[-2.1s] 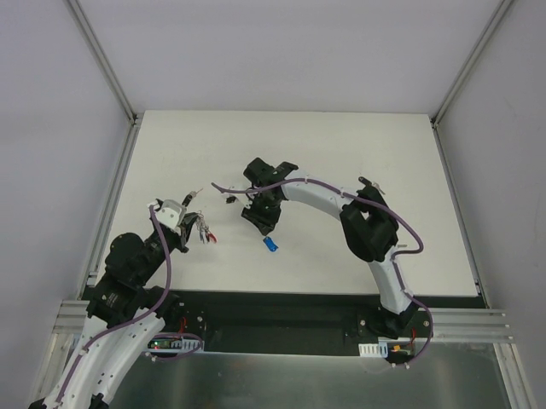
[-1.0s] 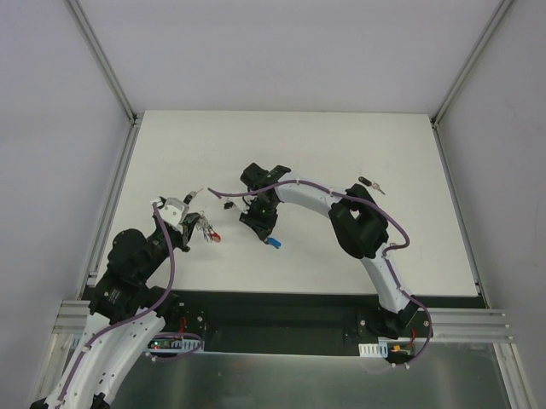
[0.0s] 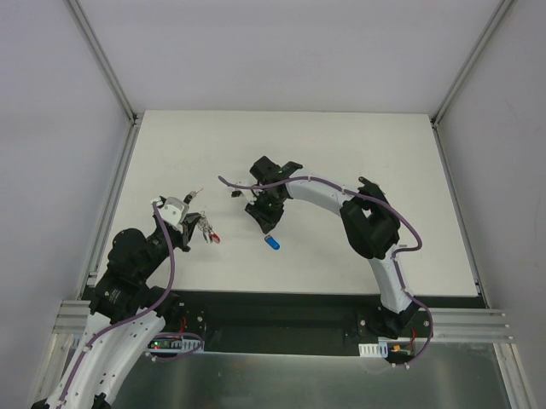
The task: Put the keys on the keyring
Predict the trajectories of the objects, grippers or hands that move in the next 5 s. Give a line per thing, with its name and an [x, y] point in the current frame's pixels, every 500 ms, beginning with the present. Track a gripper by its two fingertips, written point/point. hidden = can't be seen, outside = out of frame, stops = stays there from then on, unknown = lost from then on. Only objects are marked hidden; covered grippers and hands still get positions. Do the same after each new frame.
red-handled keyring with keys: [208, 230] [209, 230] [208, 230] [213, 231] [233, 236] [244, 231] [245, 226] [237, 225] [233, 224] [228, 224] [227, 224]
key with blue tag: [270, 241] [270, 241] [270, 242] [272, 234] [277, 226] [289, 220] [296, 227] [291, 240] [284, 237] stops
robot's left gripper: [199, 212]/[199, 212] [199, 212]/[200, 212] [198, 212]/[199, 212] [202, 213]/[203, 213] [228, 220]/[228, 221] [250, 203]/[250, 204] [235, 211]/[235, 212] [228, 207]/[228, 208] [224, 205]/[225, 206] stops
robot's right gripper: [265, 232]/[267, 228] [267, 235]/[269, 233] [267, 236]/[268, 234] [271, 235]/[271, 235] [275, 219]/[275, 219] [295, 202]/[295, 202] [299, 232]/[299, 232] [283, 234]/[283, 234] [274, 231]/[277, 229] [267, 220]/[275, 213] [271, 232]/[277, 226]

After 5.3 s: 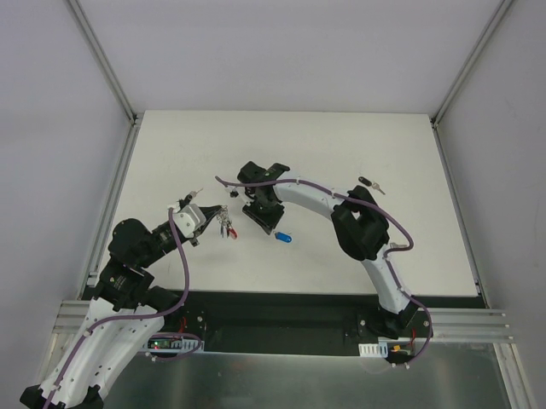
red-handled keyring with keys: [226, 223] [226, 224] [224, 224] [227, 223] [230, 225] [242, 231] [256, 230] [263, 232] [267, 234] stops
key with blue tag: [283, 237] [283, 237] [283, 237] [287, 235] [285, 214] [296, 192] [293, 209] [290, 217] [287, 222] [285, 226] [285, 227]
robot's left gripper: [221, 204]/[221, 205] [221, 204]/[222, 205] [221, 204]/[222, 205] [221, 205]/[222, 205] [222, 205]/[223, 206] [237, 214]/[237, 215] [252, 210]/[252, 211] [267, 218]/[267, 219] [273, 220]/[273, 221] [268, 215]/[268, 216] [269, 214]/[270, 215]
robot's right gripper: [269, 232]/[273, 228] [271, 234]/[273, 231] [273, 232]/[273, 231] [278, 230]/[278, 230] [284, 201]/[284, 201] [299, 180]/[299, 180] [293, 197]/[293, 197] [287, 209]/[287, 209] [283, 217]/[283, 217] stops

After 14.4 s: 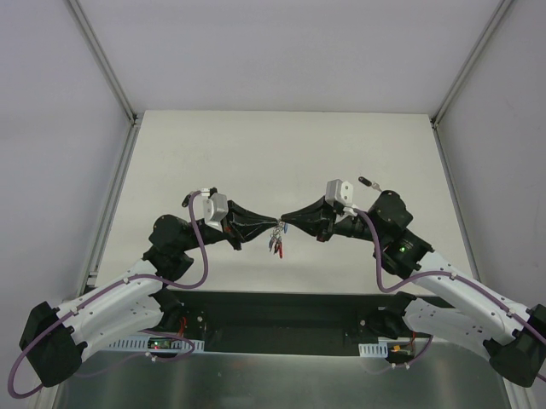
red-handled keyring with keys: [277, 239] [277, 238] [273, 240] [275, 236] [285, 226] [283, 225] stops
key with blue tag: [285, 226] [285, 225] [289, 228] [302, 243] [308, 243] stops
robot's left gripper: [276, 219]/[276, 220] [275, 219]/[275, 220] [268, 220]/[268, 220] [269, 235]/[269, 236] [277, 229]/[277, 229] [268, 239]/[268, 240] [264, 239]/[267, 242] [264, 241]/[268, 244] [263, 239]/[268, 241] [267, 241]/[269, 242] [269, 242]/[269, 242]
robot's right gripper: [282, 216]/[282, 216] [282, 215]/[282, 215] [284, 213]/[284, 213] [301, 238]/[301, 238] [306, 235]/[306, 235] stops

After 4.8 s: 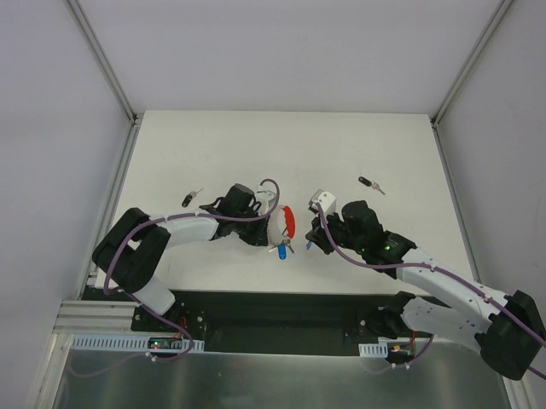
red-handled keyring with keys: [282, 227] [277, 225] [266, 236] [274, 240] [274, 244] [274, 248] [272, 249] [271, 251] [271, 251] [274, 252] [277, 253]
key with blue tag: [309, 244] [308, 242] [305, 234] [302, 228] [291, 234] [283, 236] [282, 236] stops
robot's left gripper: [268, 241]/[269, 242] [268, 235]/[269, 236] [267, 220]/[267, 221] [275, 228]/[275, 229] [278, 228]/[278, 229] [276, 232]/[276, 232] [277, 233]/[277, 234] stops
robot's right gripper: [306, 235]/[306, 235] [306, 234]/[306, 234] [303, 224]/[303, 224] [298, 219]/[298, 219] [287, 224]/[287, 224] [279, 229]/[279, 229] [277, 229]/[277, 229] [275, 232]/[275, 232] stops

